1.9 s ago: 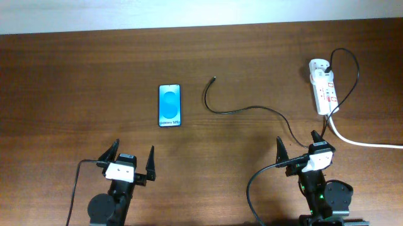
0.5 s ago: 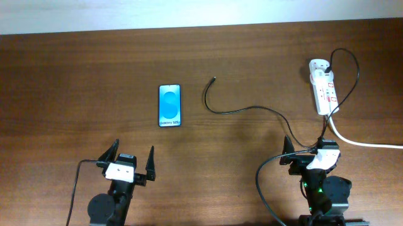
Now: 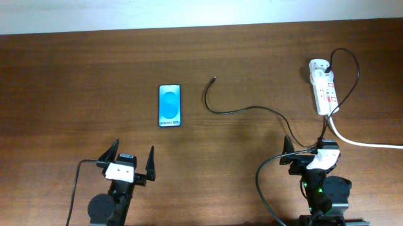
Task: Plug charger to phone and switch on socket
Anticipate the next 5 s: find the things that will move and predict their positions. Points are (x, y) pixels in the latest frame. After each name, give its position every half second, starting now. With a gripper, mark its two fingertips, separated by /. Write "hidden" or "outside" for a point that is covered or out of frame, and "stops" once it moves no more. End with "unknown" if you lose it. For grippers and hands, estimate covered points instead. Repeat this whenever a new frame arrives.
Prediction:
blue-screen smartphone: (169, 105) (169, 105) (169, 105) (169, 105) (169, 105) (169, 105) (169, 98) (169, 89) (179, 89) (191, 100) (196, 91)
robot's left gripper: (118, 142)/(151, 147) (115, 137)/(149, 142) (146, 74)/(176, 83) (152, 70)/(182, 74) (157, 101)/(184, 98) (157, 107)/(183, 106) (161, 107)/(180, 106) (159, 85)/(180, 84) (169, 91)/(190, 86) (184, 104)/(202, 92) (203, 96)/(214, 74)

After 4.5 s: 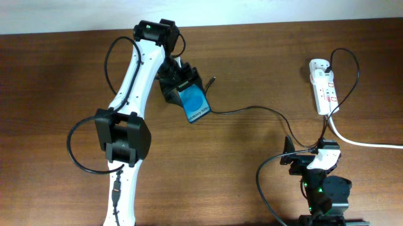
blue-screen smartphone: (191, 100) (196, 91) (201, 82) (203, 78) (203, 77) (201, 78) (199, 78) (197, 77) (195, 80) (199, 85) (203, 90)
robot's left gripper: (184, 104)/(202, 92) (203, 96)/(214, 74) (202, 89)/(210, 66) (202, 88)/(210, 64) (200, 89)/(208, 66) (200, 88)/(208, 65) (200, 88)/(208, 65) (197, 90)/(206, 68) (192, 91)/(203, 71) (191, 93)/(202, 73) (197, 100)/(209, 82)
robot's right gripper: (288, 137)/(320, 138) (288, 137)/(320, 138) (288, 137)/(320, 138) (288, 137)/(320, 138) (288, 137)/(320, 138) (288, 137)/(320, 138) (288, 137)/(320, 138) (277, 140)/(306, 137) (257, 122)/(278, 116) (258, 107)/(275, 109) (228, 98)/(243, 107)

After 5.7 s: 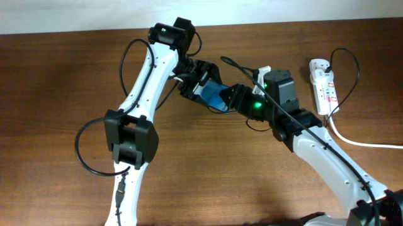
blue-screen smartphone: (212, 94) (228, 98) (253, 97) (242, 70) (233, 48) (229, 46) (213, 45) (180, 45) (161, 51) stops
robot's left gripper: (209, 104)/(221, 85) (218, 109)/(231, 90) (221, 97)/(242, 75) (229, 60)/(236, 42) (227, 38)/(233, 26) (227, 35)/(231, 27) (228, 31)/(228, 30) (165, 31)/(165, 31) stops
robot's right gripper: (221, 93)/(233, 99) (225, 98)/(228, 100) (255, 95)/(255, 95) (252, 45)/(253, 45) (237, 50)/(237, 50) (232, 49)/(232, 49) (232, 48)/(231, 51) (227, 83)/(246, 101) (211, 61)/(227, 64) (207, 81)/(215, 85) (220, 79)/(220, 79)

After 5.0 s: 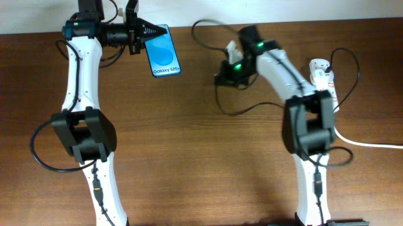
blue-screen smartphone: (162, 51) (162, 51) (162, 51) (167, 53) (198, 63) (199, 62) (205, 61) (210, 64) stops
black charger cable: (290, 109) (294, 113) (294, 115) (297, 115) (294, 121) (291, 121) (281, 117) (280, 113) stops
robot's left gripper: (165, 33)/(165, 32) (165, 33)/(165, 33) (165, 33)/(165, 33) (169, 32)/(169, 32) (209, 42)/(209, 42) (209, 42)/(209, 42) (214, 39)/(214, 39) (223, 43)/(223, 43) stops
robot's right gripper: (216, 82)/(216, 82) (228, 121)/(228, 121) (227, 120)/(227, 120) (240, 109)/(240, 109) (230, 124)/(230, 124) (229, 125)/(230, 125) (203, 118)/(203, 118) (204, 109)/(204, 109) (207, 107)/(207, 107) (207, 107)/(207, 107) (211, 107)/(211, 106)

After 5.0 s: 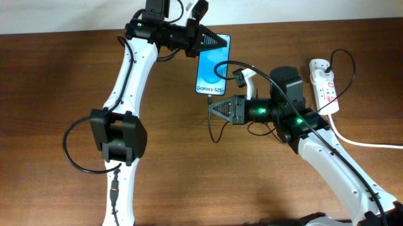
blue-screen smartphone: (213, 65) (213, 65) (214, 67) (217, 74) (207, 86) (198, 96) (195, 98) (190, 101) stops
black charger cable: (283, 113) (282, 113) (282, 114) (283, 116) (284, 118) (284, 121) stops
robot's left gripper: (226, 44)/(226, 44) (225, 45)/(225, 45) (226, 45)/(226, 45) (230, 50)/(230, 50) (205, 76)/(205, 76) (198, 84)/(205, 80) (187, 87)/(199, 84) (170, 90)/(191, 87) (133, 34)/(170, 30) (128, 50)/(167, 46) (128, 50)/(167, 46)
robot's right gripper: (211, 107)/(211, 106) (210, 106)/(210, 106) (210, 105)/(210, 105) (218, 89)/(223, 88) (224, 106)/(241, 112) (225, 108)/(244, 114) (226, 109)/(245, 116) (227, 115)/(246, 120) (264, 94)/(298, 96) (387, 78)/outside (379, 77)/(392, 98)

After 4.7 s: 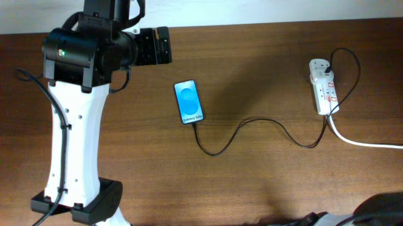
robot's right gripper: outside (354, 77)/(371, 96) (332, 85)/(351, 102) (330, 85)/(352, 99) (343, 79)/(364, 97) (390, 21)/outside (329, 41)/(373, 37) (328, 62)/(372, 53) (324, 87)/(372, 81) (292, 118)/(331, 108) (294, 131)/(334, 122)

